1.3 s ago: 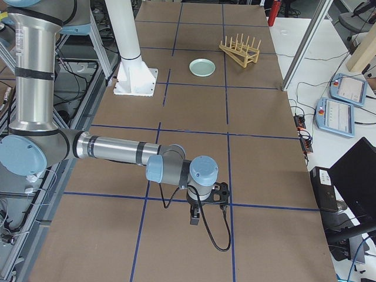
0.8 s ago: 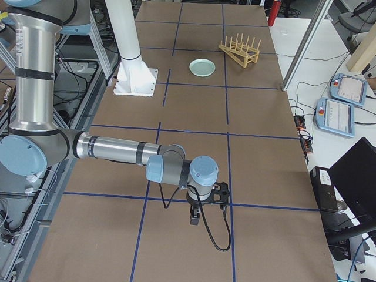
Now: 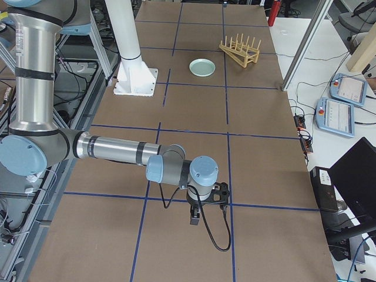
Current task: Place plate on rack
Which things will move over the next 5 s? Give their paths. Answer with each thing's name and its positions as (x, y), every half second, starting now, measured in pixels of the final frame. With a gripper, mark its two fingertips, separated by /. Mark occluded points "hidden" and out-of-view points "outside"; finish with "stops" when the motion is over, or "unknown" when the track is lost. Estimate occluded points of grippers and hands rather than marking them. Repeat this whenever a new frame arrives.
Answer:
robot's left gripper: (224, 7)/(224, 11) (222, 21)/(222, 26) (217, 31)/(217, 36) (210, 43)/(210, 50) (202, 58)/(202, 66) (199, 68)/(199, 76) (200, 72)/(200, 79) (200, 74)/(200, 80) (200, 76)/(199, 80) (199, 77)/(199, 78) (204, 61)/(204, 61)

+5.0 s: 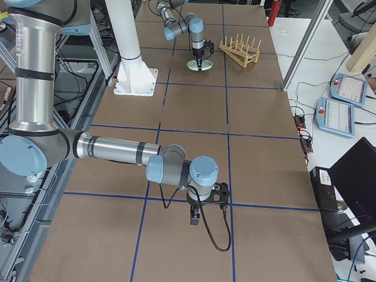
pale green plate: (200, 65) (212, 43) (224, 22) (234, 8) (238, 11) (243, 15) (246, 21) (250, 28) (252, 29) (253, 31) (252, 34)
robot's left gripper: (204, 62)/(204, 62) (224, 27)/(224, 27) (235, 3)/(235, 3) (235, 1)/(235, 0) outside (246, 7)/(246, 6) (250, 15)/(250, 14) (252, 19)/(253, 18) (255, 21)/(255, 20) (256, 23)/(256, 22) (256, 25)/(256, 24)

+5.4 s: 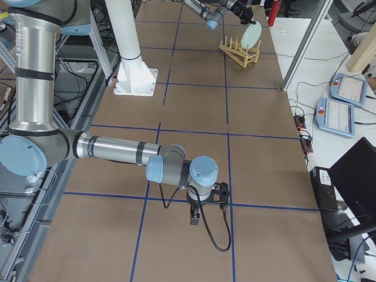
robot's left gripper: (254, 28)/(255, 28) (253, 31)/(254, 30) (249, 35)/(254, 28) (249, 35)/(253, 28) (244, 25)/(246, 21) (234, 18)/(234, 18) (229, 15)/(227, 19) (226, 9)/(223, 16) (222, 1)/(220, 6) (216, 1)/(215, 5) outside/(211, 4)

